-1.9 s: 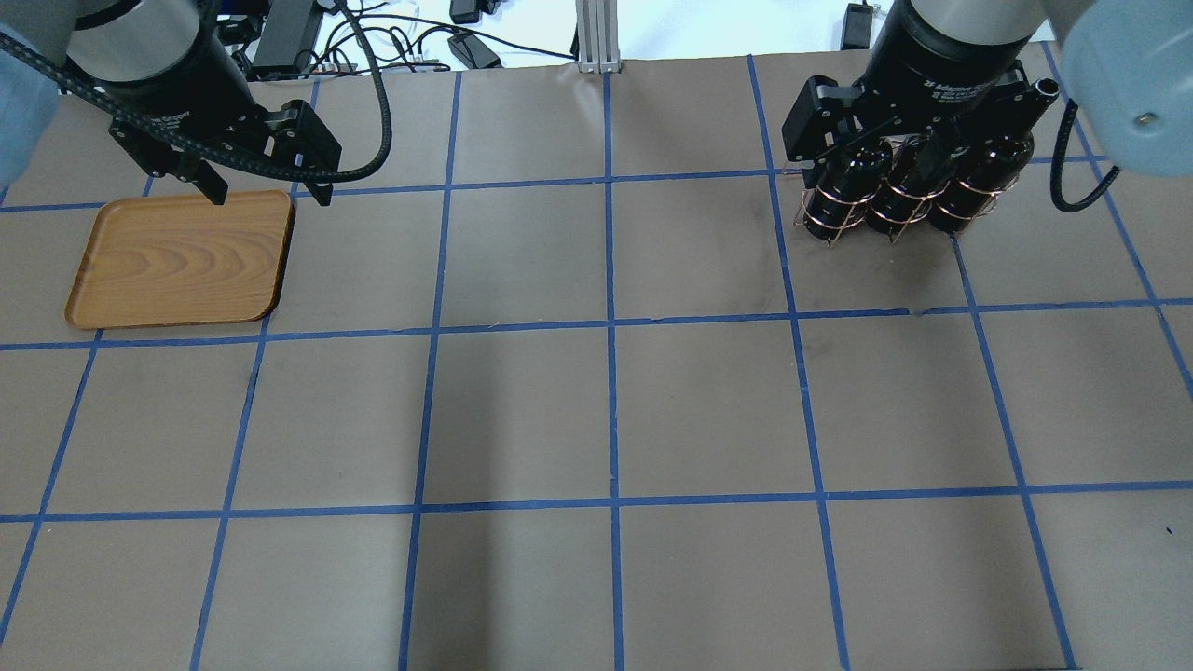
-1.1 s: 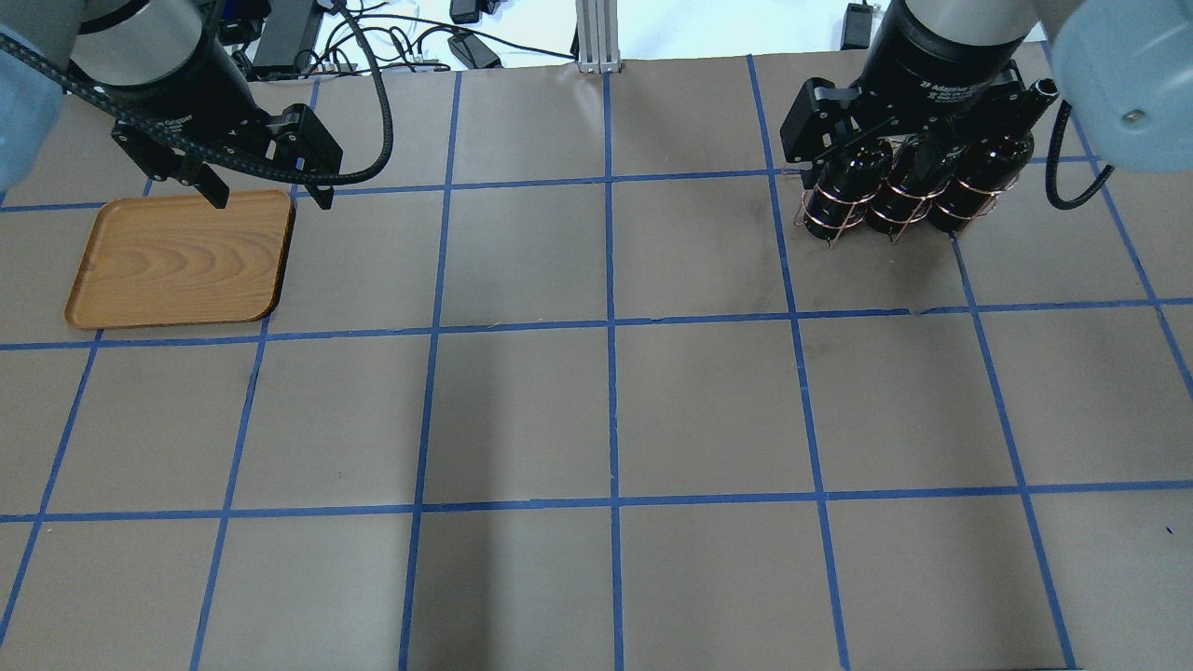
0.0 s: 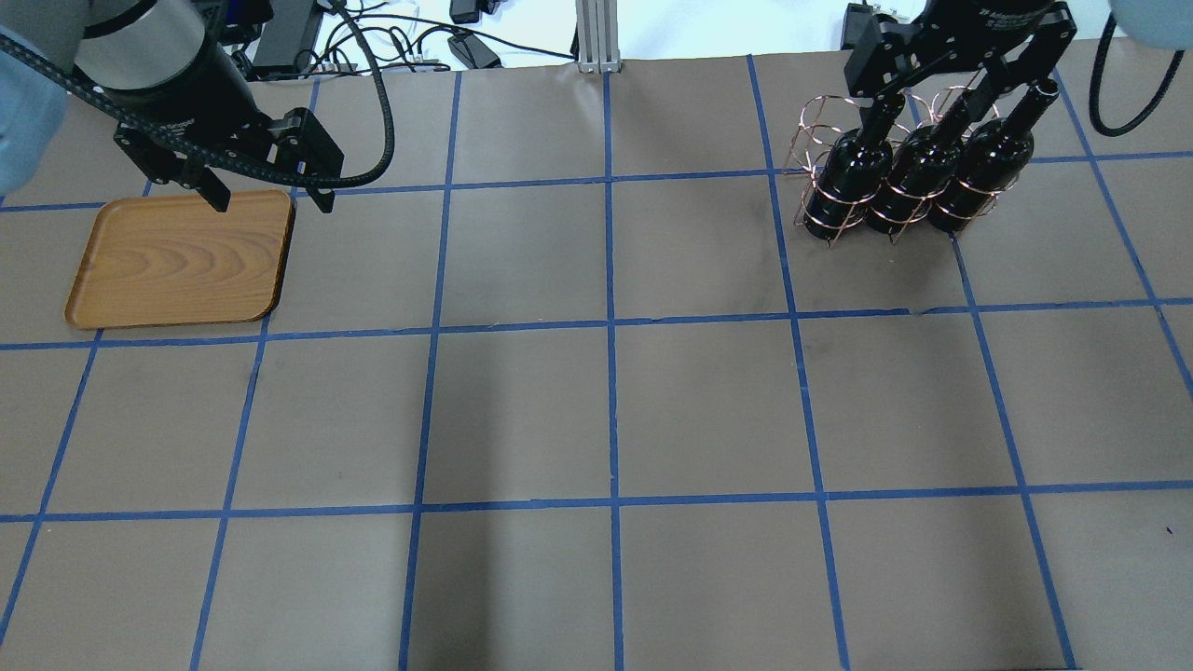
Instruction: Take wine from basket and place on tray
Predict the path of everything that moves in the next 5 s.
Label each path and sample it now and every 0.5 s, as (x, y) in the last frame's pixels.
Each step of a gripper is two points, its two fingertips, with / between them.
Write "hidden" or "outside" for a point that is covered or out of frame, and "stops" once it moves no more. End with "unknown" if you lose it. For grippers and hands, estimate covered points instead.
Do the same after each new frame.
dark wine bottle: (921, 172) (921, 172) (921, 172) (922, 170) (924, 163) (925, 144) (862, 194) (800, 244) (705, 281) (602, 315) (557, 325)
robot's left gripper: (222, 197)/(320, 198) (222, 197)/(321, 198) (223, 198)/(321, 199) (223, 198)/(321, 199) (224, 198)/(322, 199) (224, 200)/(322, 200) (221, 199)/(318, 200) (220, 197)/(317, 197) (211, 202)/(309, 201) (183, 217)/(282, 212) (154, 222)/(252, 212)
robot's right gripper: (869, 119)/(970, 113) (936, 96)/(1024, 90) (928, 107)/(1008, 100) (930, 120)/(984, 115) (950, 99)/(978, 97) (996, 39)/(1028, 36) (989, 98)/(1025, 97) (825, 181)/(859, 183) (690, 232)/(722, 236) (584, 265)/(614, 271) (525, 296)/(554, 303)

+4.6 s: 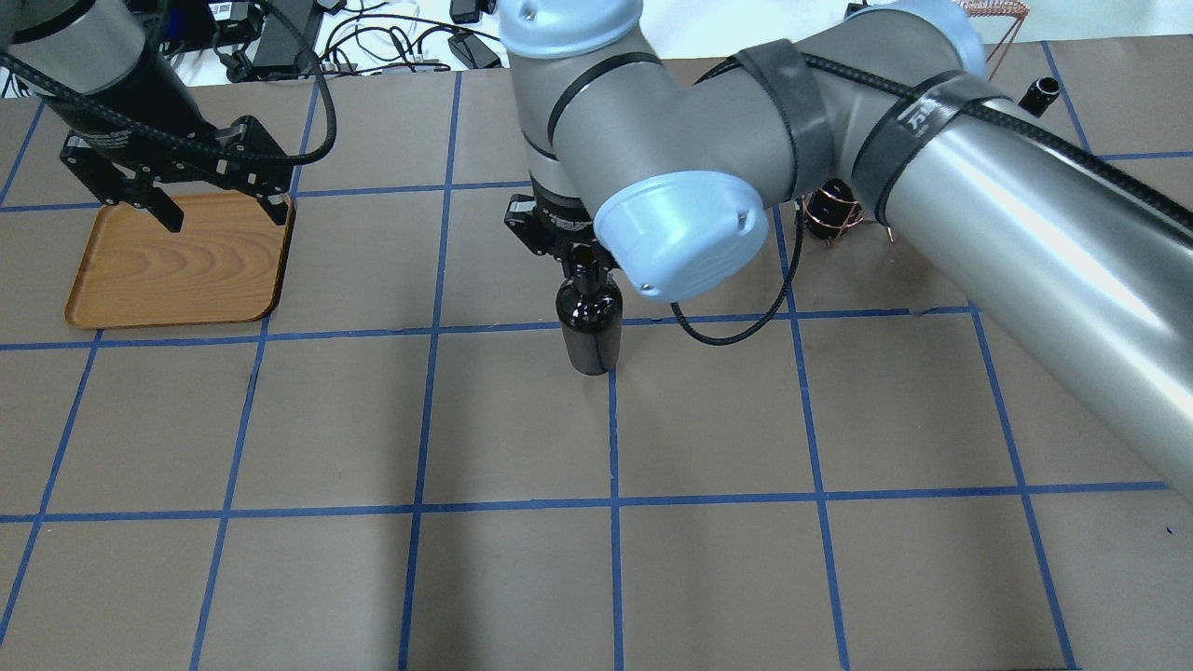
dark wine bottle: (589, 319) (553, 326) (517, 334) stops
robot's left gripper: (175, 218)/(274, 211) (154, 223)/(252, 212) (155, 223)/(253, 212) (154, 224)/(252, 214) (132, 225)/(233, 219) (137, 220)/(238, 214) (222, 198)/(317, 196) (327, 216)/(421, 217) (411, 239)/(500, 245) (443, 273)/(525, 280) (452, 284)/(521, 289)
robot's right gripper: (576, 270)/(605, 276) (519, 296)/(548, 303) (488, 293)/(516, 301) (483, 294)/(516, 303) (453, 281)/(535, 303) (521, 238)/(612, 254) (712, 171)/(813, 174) (812, 146)/(917, 143) (823, 146)/(929, 140) (818, 147)/(924, 140) (819, 133)/(924, 126)

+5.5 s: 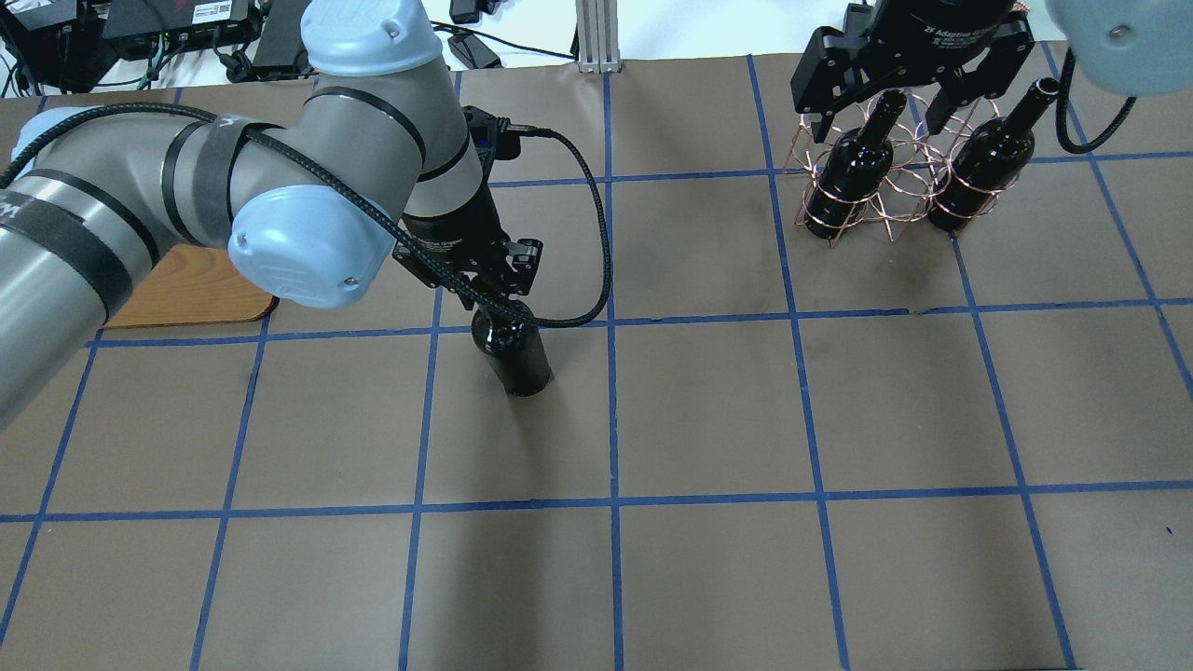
dark wine bottle: (511, 339) (505, 340) (485, 315) (312, 223) (222, 200) (171, 208) (143, 215) stops
robot's left gripper: (457, 295)/(513, 300) (467, 301)/(496, 304) (401, 222)/(431, 226) (233, 143)/(261, 148) (104, 129)/(130, 135) (60, 149)/(84, 155) (54, 161)/(78, 166) (46, 163)/(80, 171) (1, 124)/(75, 141) (98, 107)/(191, 120) (219, 146)/(318, 150)

